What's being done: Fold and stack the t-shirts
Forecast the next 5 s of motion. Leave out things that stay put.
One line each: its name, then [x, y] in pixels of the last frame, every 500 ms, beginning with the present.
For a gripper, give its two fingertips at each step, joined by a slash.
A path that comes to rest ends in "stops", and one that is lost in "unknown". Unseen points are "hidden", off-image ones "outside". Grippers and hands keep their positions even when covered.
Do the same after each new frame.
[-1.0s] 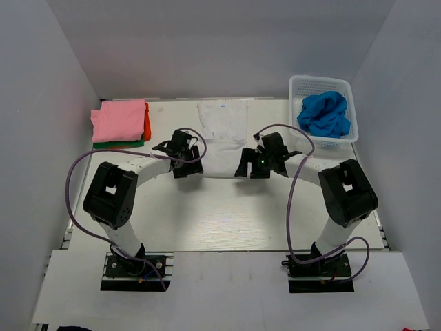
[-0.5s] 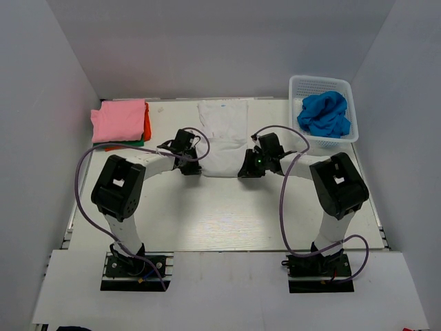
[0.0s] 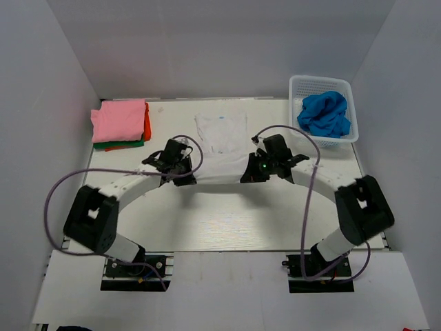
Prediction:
white t-shirt: [221, 150] [223, 172] [223, 169] [223, 164] [224, 154] [223, 150] [223, 155] [229, 197] [229, 197] [229, 195] [229, 189]
robot's left gripper: [195, 182]/[195, 182] [197, 184]/[197, 184] [196, 162]/[196, 162] [197, 144]/[197, 144] [191, 129]/[209, 122] [193, 131]/[212, 125] [202, 160]/[219, 154] [192, 191]/[211, 187] [188, 190]/[199, 188] [197, 185]/[197, 185] [202, 166]/[202, 166]
robot's right gripper: [242, 181]/[242, 181] [248, 186]/[248, 186] [247, 171]/[247, 171] [245, 157]/[245, 157] [242, 128]/[254, 133] [234, 128]/[247, 128] [230, 158]/[242, 161] [239, 194]/[253, 187] [235, 172]/[248, 167] [242, 173]/[242, 173] [247, 161]/[247, 161]

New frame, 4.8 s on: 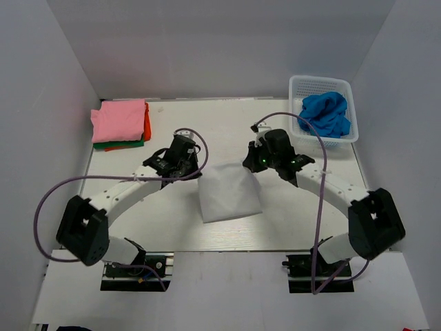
white t-shirt: [229, 192] [229, 186] [231, 177] [231, 177] [231, 177] [215, 164] [180, 137] [147, 107] [133, 110] [128, 115] [127, 116]
robot's left gripper: [200, 173]/[200, 173] [201, 161]/[201, 161] [192, 152]/[211, 149] [196, 158]/[216, 157] [208, 170]/[219, 170] [202, 157]/[202, 157] [170, 124]/[170, 124] [135, 94]/[136, 94] [117, 100]/[118, 100] [92, 108]/[112, 109] [105, 110]/[127, 105]
robot's right gripper: [244, 163]/[244, 163] [254, 161]/[254, 161] [251, 158]/[262, 158] [253, 147]/[271, 147] [256, 155]/[274, 155] [262, 158]/[281, 159] [264, 160]/[284, 161] [262, 157]/[282, 157] [259, 155]/[278, 154] stops

